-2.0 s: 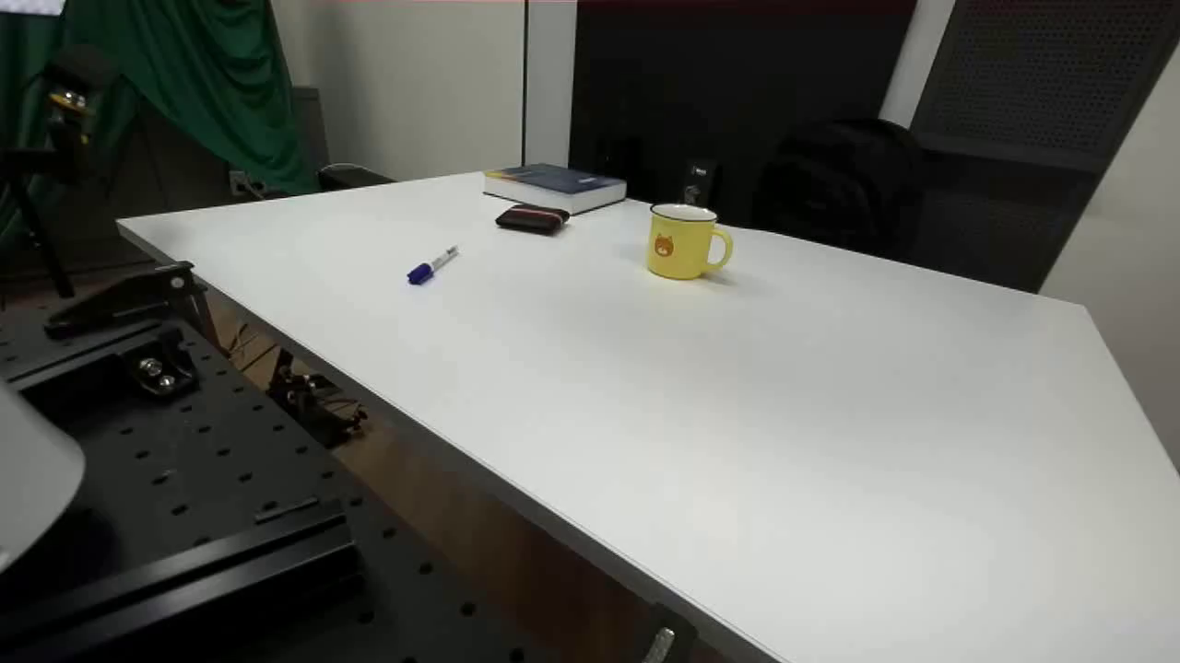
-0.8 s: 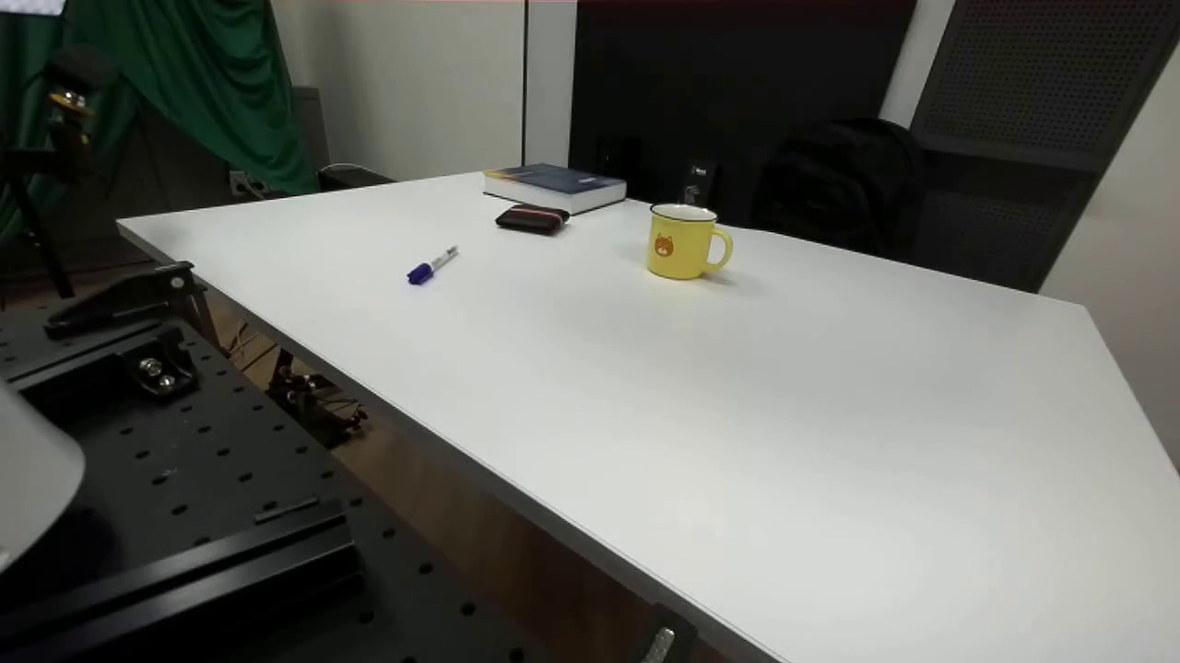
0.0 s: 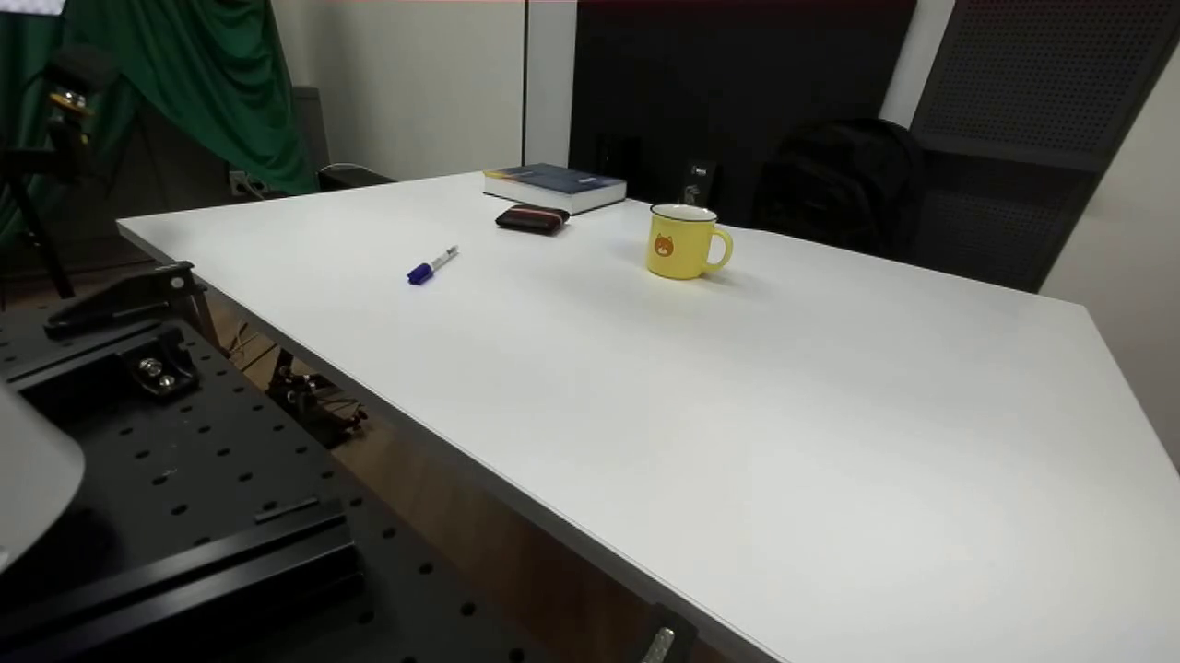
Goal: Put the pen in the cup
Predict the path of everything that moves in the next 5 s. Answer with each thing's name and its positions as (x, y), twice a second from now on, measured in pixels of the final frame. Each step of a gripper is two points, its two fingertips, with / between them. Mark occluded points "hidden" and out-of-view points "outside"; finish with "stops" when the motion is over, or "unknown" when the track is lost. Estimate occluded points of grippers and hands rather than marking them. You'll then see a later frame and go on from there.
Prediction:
gripper: outside (619, 71)/(543, 73) (557, 113)/(486, 108) (494, 136)/(428, 128) (462, 160)/(398, 152) (463, 194)/(402, 188) (467, 220)/(411, 214) (480, 230)/(424, 223) (484, 238)/(428, 231) (479, 242)/(422, 235) (476, 246)/(418, 239)

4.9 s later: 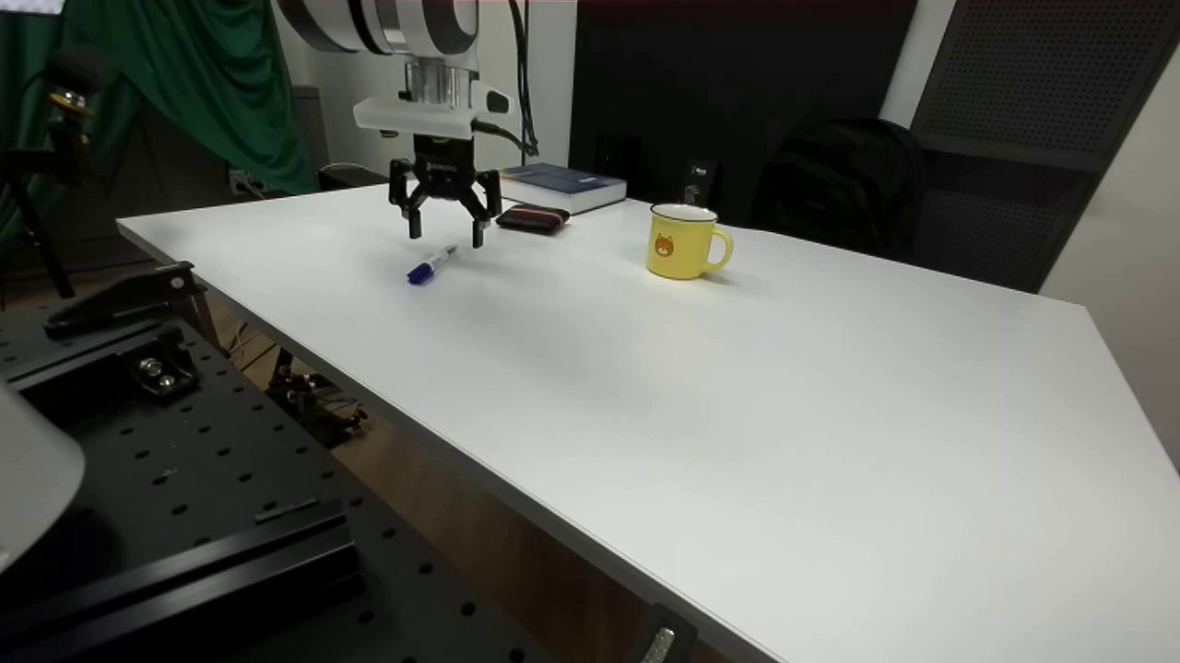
white pen with blue cap: (433, 265) (433, 265) (435, 265) (450, 262) (501, 216) (552, 170) (608, 124) (660, 96) (685, 112) (688, 149) (695, 155)
gripper: (476, 245)/(419, 237) (476, 250)/(418, 245) (464, 259)/(432, 256) (465, 260)/(454, 259) (504, 239)/(493, 238) (555, 181)/(544, 183) (615, 113)/(605, 117) (677, 63)/(667, 68) (699, 100)/(690, 102) (702, 130)/(694, 131) (704, 136)/(696, 138)

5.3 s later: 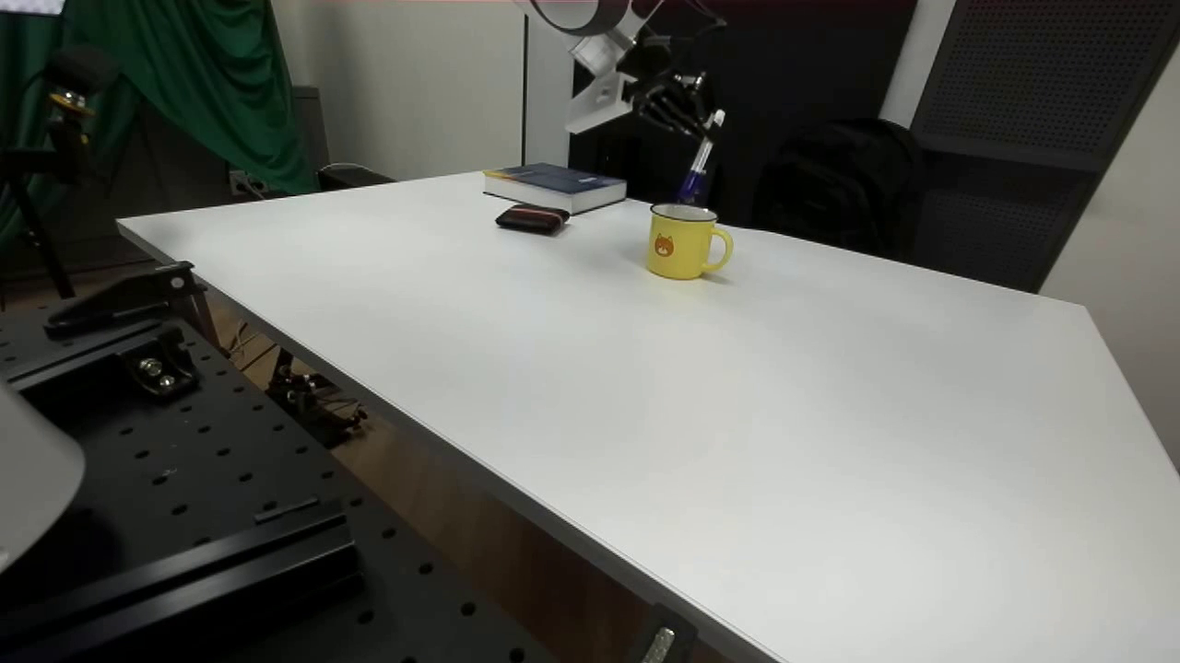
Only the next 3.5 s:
white pen with blue cap: (702, 157) (716, 162) (712, 174) (701, 189) (688, 227) stops
gripper: (712, 136)/(704, 138) (726, 141)/(718, 143) (722, 154)/(714, 156) (720, 160)/(703, 164) (721, 139)/(685, 148) (686, 127)/(644, 136) (605, 128)/(559, 133) (558, 87)/(503, 91)

